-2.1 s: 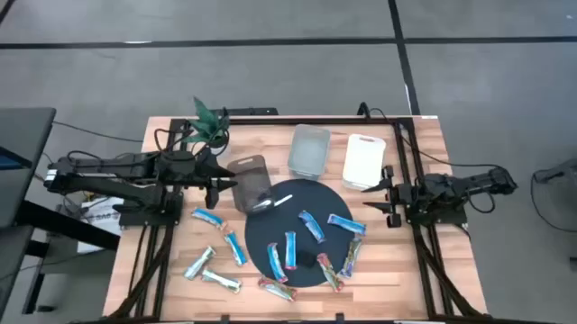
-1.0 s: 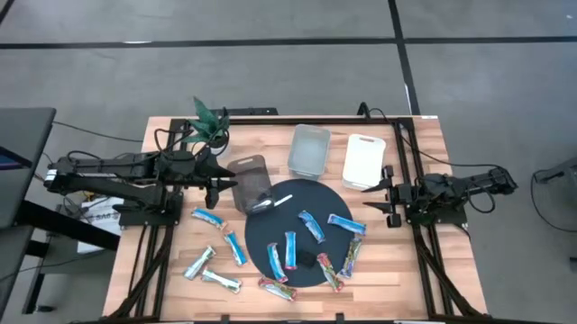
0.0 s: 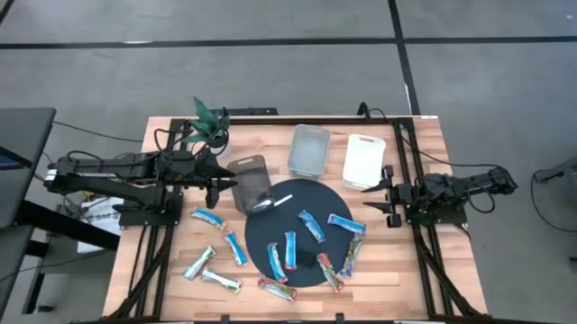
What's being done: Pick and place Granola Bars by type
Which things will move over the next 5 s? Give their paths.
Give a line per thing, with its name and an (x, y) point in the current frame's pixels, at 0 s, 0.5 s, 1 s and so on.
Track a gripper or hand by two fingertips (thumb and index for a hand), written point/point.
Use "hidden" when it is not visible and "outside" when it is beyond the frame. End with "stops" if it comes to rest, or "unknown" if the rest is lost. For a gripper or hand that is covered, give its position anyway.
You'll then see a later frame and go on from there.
blue granola bar: (346, 224) (346, 224) (346, 224) (346, 224) (346, 224) (346, 224) (346, 224) (345, 224) (341, 221) (336, 219) (331, 200)
robot's right gripper: (362, 203)/(361, 193) (362, 202)/(361, 193) (378, 172)/(372, 170) (362, 195)/(362, 189) (356, 212)/(359, 206) (348, 234)/(353, 224) (347, 223)/(353, 211) (347, 227)/(352, 215) (346, 226)/(349, 219) (343, 225)/(343, 224) (330, 206)/(330, 206)

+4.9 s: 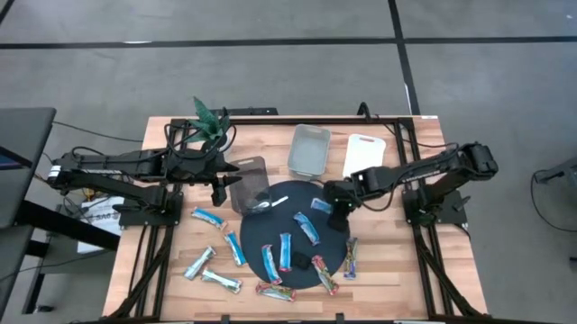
blue granola bar: (329, 209) (339, 166) (365, 150) (365, 151) (361, 167) stops
robot's right gripper: (332, 211)/(332, 211) (340, 170)/(340, 170) (365, 153)/(365, 153) (367, 154)/(368, 154) (364, 156)/(370, 152) (338, 162)/(341, 157) (354, 178)/(352, 172) (375, 189)/(370, 182) (359, 198)/(357, 193) (361, 203)/(359, 198) (366, 219)/(366, 218)

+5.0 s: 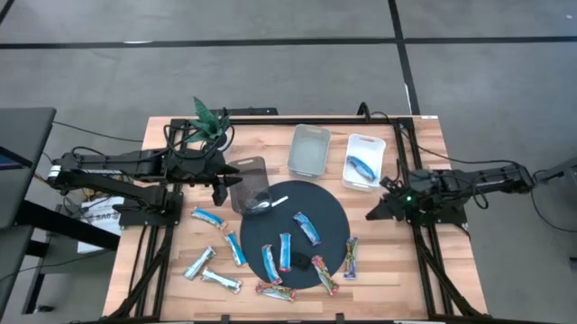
purple and yellow granola bar: (351, 257) (351, 257) (351, 257) (351, 257) (347, 260) (347, 259) (348, 257) (339, 245) (350, 180) (357, 171) (362, 163)
robot's right gripper: (366, 219)/(366, 218) (372, 234)/(375, 233) (367, 244)/(369, 242) (356, 263)/(360, 260) (349, 260)/(359, 255) (344, 255)/(354, 251) (346, 252)/(351, 250) (336, 240)/(337, 240) (351, 178)/(352, 177) (368, 156)/(369, 155) (364, 157)/(373, 152)

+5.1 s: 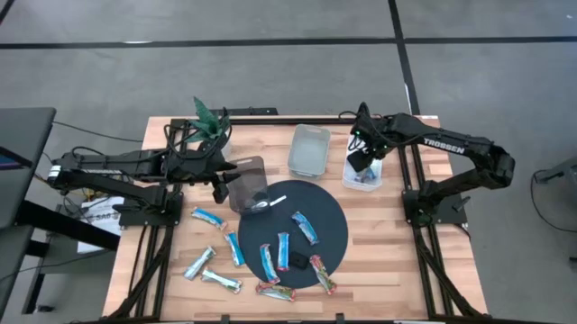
robot's right gripper: (361, 161)/(371, 155) (353, 213)/(359, 203) (348, 255)/(352, 242) (332, 276)/(336, 263) (327, 275)/(332, 262) (324, 280)/(328, 266) (322, 275)/(327, 264) (313, 257)/(316, 249) (307, 230)/(312, 222) (301, 220)/(307, 209) (300, 217)/(306, 208)

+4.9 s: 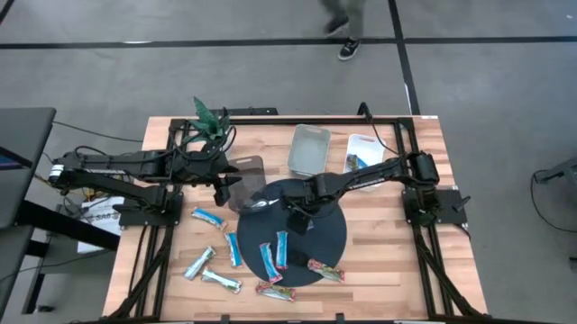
blue granola bar: (302, 217) (302, 217) (306, 211) (318, 191) (358, 172) (367, 161) (362, 161) (362, 165) stops
human hand: outside outside outside outside (137, 10)/(133, 12) (197, 31)/(195, 37) (275, 41)/(271, 46) (345, 67)/(339, 73) (407, 102)/(401, 109) (462, 164)/(459, 172) (505, 214)/(506, 223)
robot's right gripper: (300, 217)/(305, 207) (304, 221)/(309, 212) (307, 211)/(308, 210) (319, 190)/(319, 190) (356, 181)/(356, 181) (370, 164)/(370, 164) (366, 162)/(369, 161) (361, 164)/(370, 158) (367, 180)/(373, 173) (366, 187)/(369, 178) (361, 182)/(361, 174)

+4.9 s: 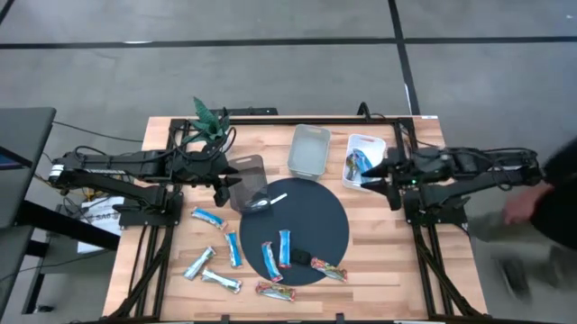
red and green granola bar: (329, 269) (329, 269) (329, 269) (329, 269) (329, 269) (329, 269) (329, 269) (329, 269) (328, 270) (327, 271) (321, 250)
human hand: (505, 214)/(506, 223) outside outside outside outside outside outside outside outside (446, 255)/(422, 240) outside
robot's right gripper: (360, 185)/(361, 176) (374, 180)/(370, 171) (379, 186)/(374, 177) (374, 190)/(370, 182) (367, 192)/(364, 186) (362, 212)/(361, 206) (362, 251)/(361, 244) (343, 267)/(344, 256) (334, 277)/(335, 266) (330, 272)/(332, 263) (323, 252)/(323, 251)

